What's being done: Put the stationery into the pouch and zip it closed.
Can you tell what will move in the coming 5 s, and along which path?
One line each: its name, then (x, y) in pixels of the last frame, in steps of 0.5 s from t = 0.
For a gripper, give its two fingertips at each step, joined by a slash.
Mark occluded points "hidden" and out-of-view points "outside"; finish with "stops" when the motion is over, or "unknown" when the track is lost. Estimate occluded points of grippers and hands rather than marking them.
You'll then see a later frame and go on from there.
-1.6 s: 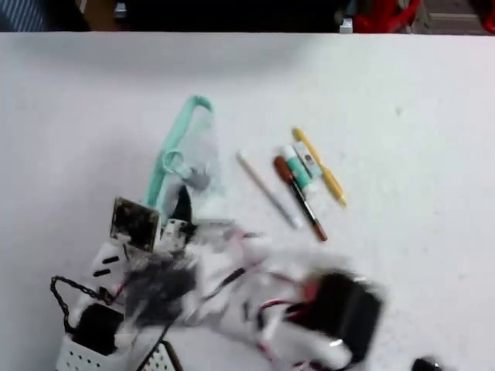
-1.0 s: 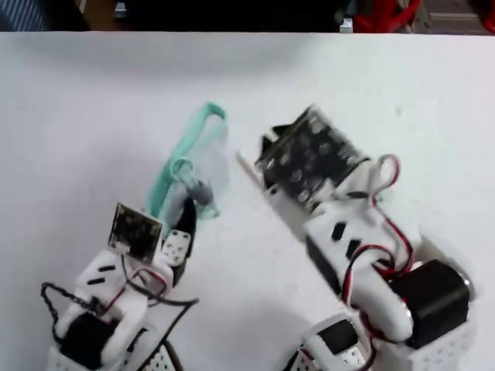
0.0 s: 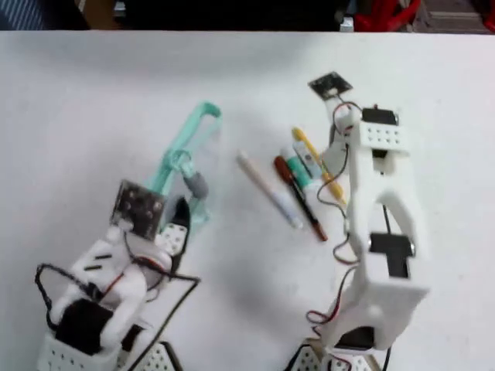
translucent pouch with teal zipper: (188, 169) (190, 168) (194, 169) (197, 172) stops
yellow pen: (319, 166) (319, 164) (320, 162) (333, 139) (312, 110) (239, 57) (216, 40) (207, 73) (189, 130) hidden hidden
left gripper: (183, 196)/(178, 194) (187, 196)/(182, 194) (192, 197)/(187, 194) (196, 199)/(191, 196) stops
right gripper: (324, 158)/(340, 151) (321, 165)/(334, 158) (320, 168)/(330, 162) (335, 149)/(342, 144) (320, 131)/(328, 125) (242, 85)/(258, 78) (209, 71)/(227, 70) (206, 106)/(222, 103) (189, 141)/(202, 130) (212, 119)/(234, 107) (235, 96)/(266, 85)

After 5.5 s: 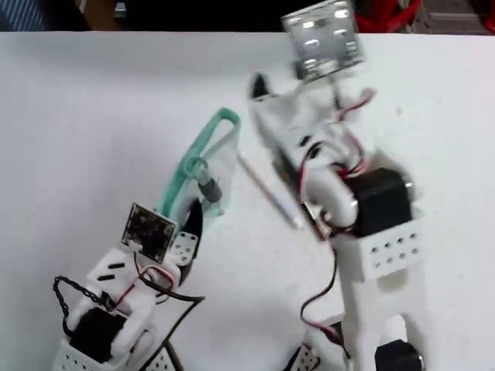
translucent pouch with teal zipper: (200, 172) (191, 170) (188, 170) (189, 170) (191, 170) stops
green and white glue stick: (299, 171) (299, 171) (299, 171) (299, 171) (298, 172) (296, 173) (298, 173) (311, 151) (300, 148) (242, 95) (208, 72)
left gripper: (199, 198)/(193, 196) (188, 194)/(183, 192) (189, 192)/(184, 190) (196, 193)/(190, 191) (200, 195)/(194, 192) (203, 196)/(197, 193) stops
right gripper: (258, 73)/(298, 62) (296, 139)/(319, 129) (297, 166)/(315, 157) (286, 163)/(306, 155) (284, 164)/(304, 155) (284, 167)/(301, 158) (288, 169)/(301, 161) (301, 148)/(314, 141) (289, 150)/(306, 141) (228, 92)/(249, 81) (193, 66)/(217, 55)

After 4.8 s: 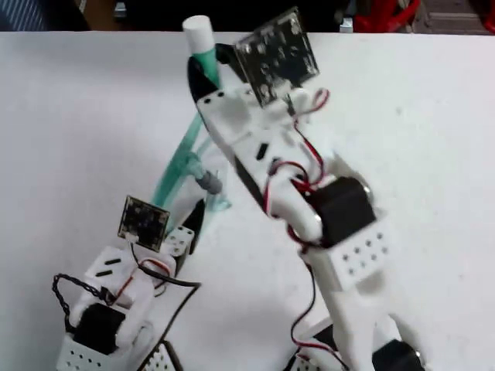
green and white glue stick: (207, 63) (211, 84) (214, 101) hidden hidden hidden hidden hidden hidden hidden hidden
right gripper: (191, 56)/(216, 45) (196, 79)/(219, 70) (207, 103)/(237, 91) (233, 157)/(273, 136) (244, 234)/(253, 221) (236, 254)/(242, 246) (259, 244)/(267, 238) (288, 217)/(296, 213) (297, 206)/(306, 201) stops

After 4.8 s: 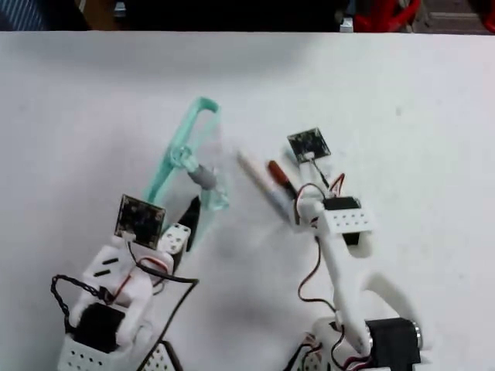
light blue eraser: (302, 162) (302, 162) (302, 162) (302, 162) (302, 162) (302, 162) (302, 162) (301, 161) (300, 160) (299, 158) (292, 136)
left gripper: (198, 196)/(193, 193) (199, 196)/(194, 193) (200, 196)/(194, 193) (200, 196)/(194, 193) (200, 196)/(194, 193) (200, 196)/(194, 193) (200, 196)/(194, 193) (201, 197)/(196, 194) (204, 198)/(198, 196) stops
right gripper: (295, 204)/(304, 199) (298, 204)/(307, 199) (300, 204)/(308, 199) (299, 204)/(308, 199) (299, 204)/(308, 199) (300, 203)/(309, 198) (303, 199)/(315, 194) (301, 189)/(314, 182) (296, 173)/(309, 167) (292, 158)/(304, 151) (283, 137)/(297, 129)

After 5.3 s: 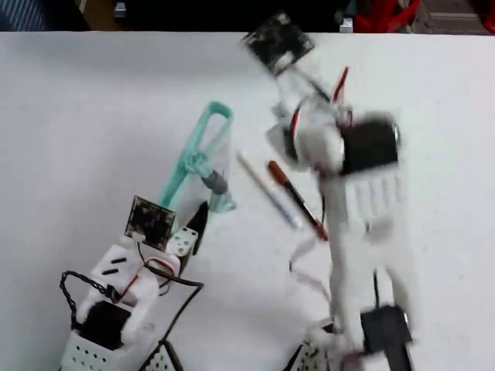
light blue eraser: (288, 122) (255, 113) (225, 73) (207, 96) (217, 111) (219, 118) (220, 125) (221, 129) hidden hidden hidden
right gripper: (278, 124)/(292, 116) (238, 108)/(260, 95) (207, 64)/(235, 53) (195, 94)/(216, 85) (204, 107)/(225, 98) (214, 93)/(229, 84) (224, 79)/(233, 70) (240, 77)/(247, 70) (270, 101)/(278, 98) (306, 152)/(312, 148) (295, 179)/(302, 175)

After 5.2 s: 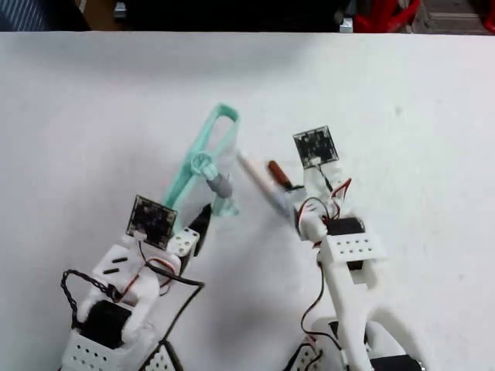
translucent pouch with teal zipper: (204, 170) (204, 170) (204, 170) (204, 170) (204, 170) (204, 170) (203, 169) (200, 167) (197, 166) (193, 163) (188, 159)
left gripper: (210, 203)/(205, 200) (210, 203)/(205, 200) (210, 202)/(205, 199) (210, 202)/(205, 199) (210, 202)/(205, 199) (210, 202)/(205, 199) (209, 202)/(203, 199) (206, 200)/(201, 198) (204, 199)/(198, 197) (201, 196)/(196, 194) (198, 194)/(192, 191)

